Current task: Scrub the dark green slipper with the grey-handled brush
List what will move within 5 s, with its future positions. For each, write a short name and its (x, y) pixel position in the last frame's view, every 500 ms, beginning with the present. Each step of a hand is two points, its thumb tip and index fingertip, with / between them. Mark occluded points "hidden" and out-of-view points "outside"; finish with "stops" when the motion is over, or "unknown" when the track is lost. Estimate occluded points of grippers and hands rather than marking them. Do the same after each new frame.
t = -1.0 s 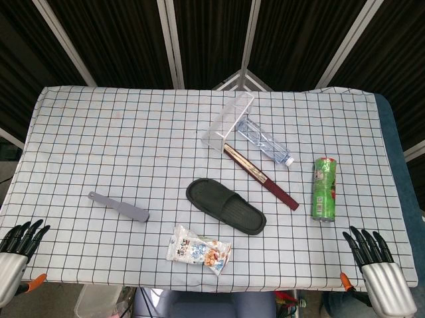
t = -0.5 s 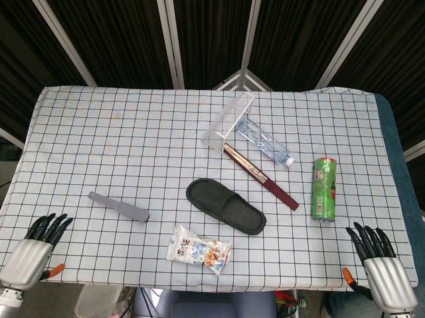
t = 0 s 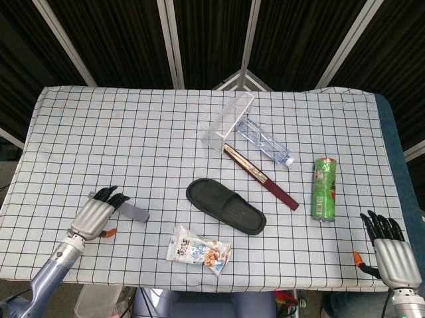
grey-handled brush: (120, 207) (120, 207) (120, 207) (118, 209) (117, 210) (114, 209) (117, 199) (135, 187) (153, 182) (163, 183) (176, 186)
left robot hand: (116, 230)/(129, 198) (126, 226)/(139, 201) (131, 224)/(142, 205) (133, 223)/(141, 208) (132, 222)/(139, 209) (132, 218)/(137, 206) (135, 206)/(139, 193) (153, 194)/(156, 180) (170, 189)/(174, 176) (181, 190)/(185, 177) (194, 193)/(198, 181)
right robot hand: (355, 252)/(361, 214) (354, 251)/(361, 213) (356, 250)/(362, 212) (358, 249)/(364, 211) (358, 249)/(364, 211) (355, 249)/(361, 211) (324, 250)/(321, 214) (281, 260)/(268, 229) (265, 262)/(250, 234) (264, 258)/(248, 230) (259, 257)/(242, 230)

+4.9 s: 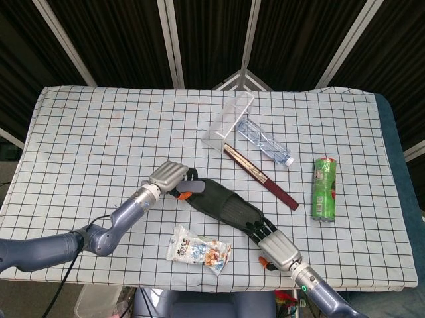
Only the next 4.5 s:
grey-handled brush: (173, 185) (187, 187) (190, 188) (168, 189) (188, 188) (191, 189) (165, 195) (161, 197) (137, 208) (131, 209)
left robot hand: (191, 193)/(195, 180) (205, 195)/(209, 182) (207, 197)/(212, 184) (185, 198)/(190, 185) (205, 197)/(210, 184) (208, 198)/(213, 185) (181, 205)/(187, 191) (177, 207)/(183, 193) (153, 217)/(159, 204) (147, 218)/(153, 205)
right robot hand: (260, 257)/(243, 230) (256, 258)/(239, 230) (254, 259)/(237, 232) (253, 260)/(236, 233) (252, 260)/(236, 233) (253, 262)/(237, 235) (253, 262)/(237, 235) (258, 259)/(242, 231) (278, 252)/(263, 221) (286, 253)/(273, 222)

